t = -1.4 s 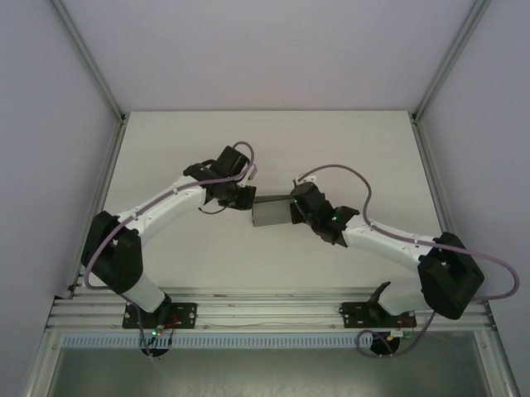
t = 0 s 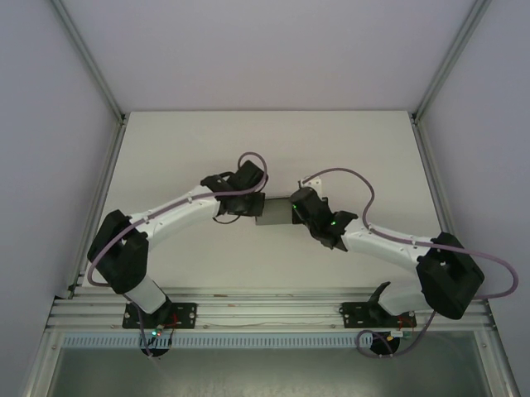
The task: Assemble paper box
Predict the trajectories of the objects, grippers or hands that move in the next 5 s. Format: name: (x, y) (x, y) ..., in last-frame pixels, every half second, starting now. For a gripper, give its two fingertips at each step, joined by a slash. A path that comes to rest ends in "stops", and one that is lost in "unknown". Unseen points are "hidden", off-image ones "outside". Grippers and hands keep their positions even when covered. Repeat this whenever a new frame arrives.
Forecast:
grey paper box: (277, 210) (281, 208) (283, 208) (284, 206) stops
robot's left gripper: (259, 208)/(259, 208) (262, 204)/(262, 204) (263, 203)/(263, 203) (261, 203)/(265, 204) (252, 203)/(273, 212) (258, 207)/(281, 220) (253, 197)/(275, 202) (265, 214)/(273, 215) (266, 211)/(273, 212) (266, 209)/(271, 210) (266, 208)/(271, 208)
robot's right gripper: (297, 201)/(297, 201) (295, 210)/(305, 205) (303, 189)/(317, 186) (302, 194)/(309, 193) (306, 197)/(311, 197) (306, 197)/(311, 197) (304, 195)/(308, 195) (303, 195)/(309, 195) (301, 188)/(312, 187) (303, 187)/(305, 186) (307, 190)/(308, 190)

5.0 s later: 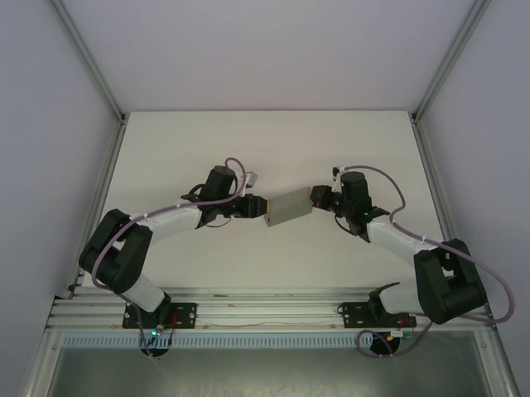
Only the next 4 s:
grey paper box: (288, 207) (290, 207) (290, 208) (289, 206) (290, 192) stops
robot's left gripper: (266, 208)/(271, 208) (251, 196)/(272, 199) (190, 178)/(220, 176) (172, 201)/(202, 194) (172, 207)/(202, 201) (173, 208)/(203, 201) (176, 204)/(206, 197) (205, 195)/(231, 194) (148, 193)/(177, 184)
robot's right gripper: (307, 190)/(308, 190) (302, 180)/(317, 177) (292, 203)/(297, 172) (286, 211)/(278, 186) (282, 199)/(280, 186) (282, 196)/(280, 174) (285, 220)/(281, 192) (290, 179)/(304, 152) (349, 180)/(378, 179)

